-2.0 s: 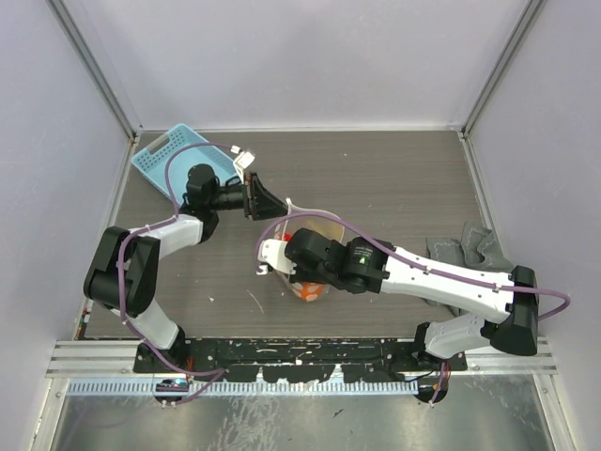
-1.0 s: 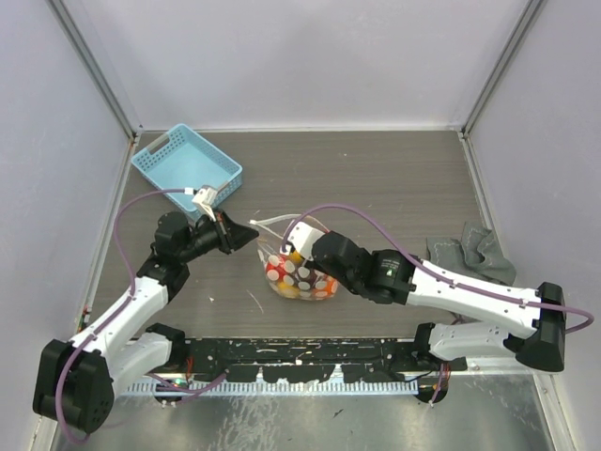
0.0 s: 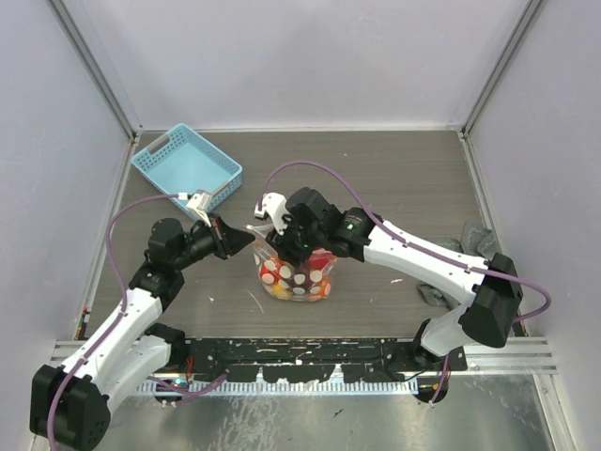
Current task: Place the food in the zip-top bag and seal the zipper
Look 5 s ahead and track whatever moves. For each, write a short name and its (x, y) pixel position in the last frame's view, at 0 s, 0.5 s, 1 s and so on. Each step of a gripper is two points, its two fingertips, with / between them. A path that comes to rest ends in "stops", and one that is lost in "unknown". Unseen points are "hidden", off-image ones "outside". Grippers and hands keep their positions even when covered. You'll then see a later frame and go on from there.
robot's left gripper: (252, 235)/(253, 235) (252, 237)/(253, 238) (251, 230)/(262, 234) (267, 232)/(269, 234) (264, 235)/(265, 236) (264, 242)/(264, 243) stops
robot's right gripper: (281, 257)/(288, 244) (293, 234)/(293, 233) (297, 240)/(297, 240) (298, 244)/(298, 244) (294, 239)/(299, 228) (271, 233)/(276, 212) (259, 241)/(259, 222) (258, 239)/(257, 234) (260, 240)/(260, 237) (259, 244)/(259, 240) (265, 243)/(266, 240)

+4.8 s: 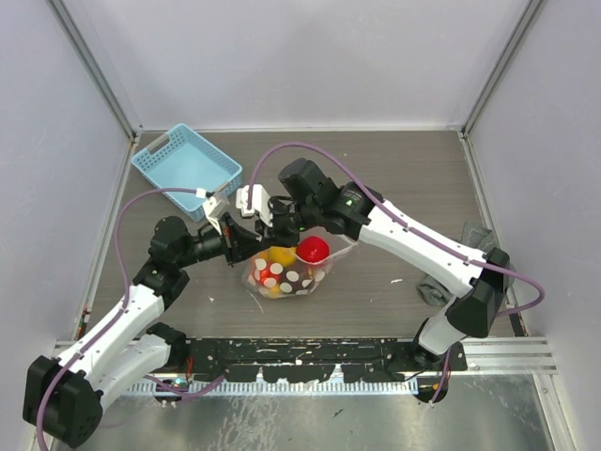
robot's left gripper: (269, 241)/(269, 242) (264, 242)/(264, 242) (265, 233)/(272, 244) (280, 243)/(282, 247) stops
robot's right gripper: (262, 245)/(262, 241) (281, 241)/(282, 237) (280, 241)/(280, 238) (278, 246)/(278, 242) (275, 244)/(276, 235) (277, 247)/(278, 234) (278, 244)/(279, 233) (278, 242)/(278, 238) (277, 243)/(277, 239) (277, 244)/(277, 241) (284, 242)/(284, 239)

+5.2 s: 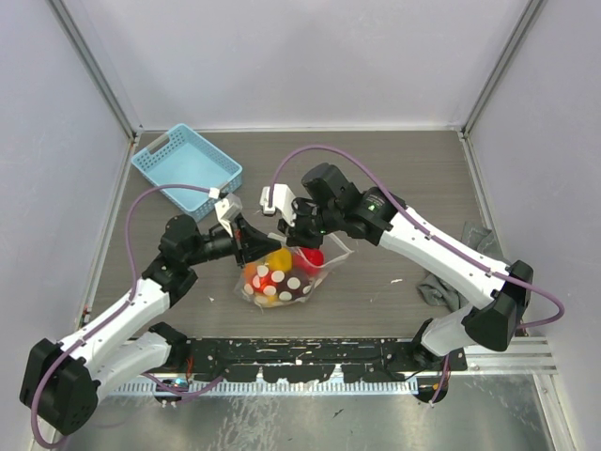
polka-dot zip-top bag of fruit: (289, 269) (300, 265) (309, 262) (305, 263) (301, 263) (296, 260) (292, 252) (287, 243) (296, 229) (310, 216) (299, 236)
robot's left gripper: (280, 242)/(280, 243) (275, 241)/(275, 242) (269, 237)/(271, 240) (272, 231)/(282, 245) (288, 234)/(288, 234) (276, 230)/(276, 231) (262, 222)/(263, 223) (250, 216)/(251, 216) (266, 189)/(267, 189) (279, 198)/(281, 198) (258, 234)/(262, 234)
robot's right gripper: (289, 242)/(289, 239) (297, 242)/(298, 239) (306, 239)/(307, 236) (299, 238)/(300, 235) (298, 240)/(299, 237) (306, 238)/(307, 235) (318, 235)/(319, 232) (333, 237)/(335, 235) (352, 198)/(355, 196) (355, 216)/(358, 214) (331, 270)/(333, 268)

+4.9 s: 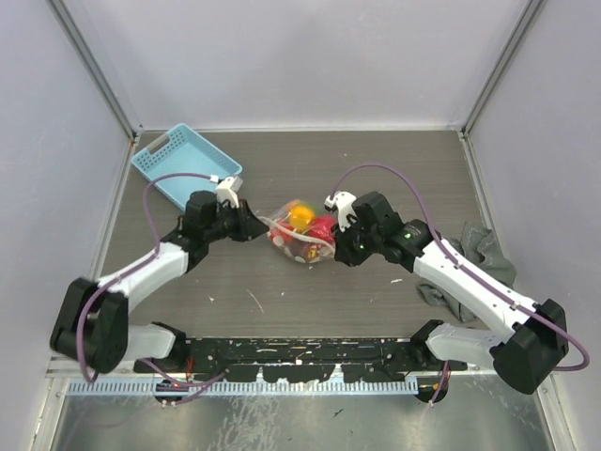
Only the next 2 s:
polka-dot zip-top bag of fruit: (302, 232) (290, 248) stops
robot's left gripper: (266, 227)/(268, 227) (243, 257)/(251, 257) (206, 250)/(229, 245) (156, 233)/(192, 227) (150, 234)/(187, 226)
robot's right gripper: (336, 258)/(338, 256) (326, 286)/(329, 283) (332, 256)/(356, 241) (404, 208)/(443, 215) (430, 207)/(468, 223)

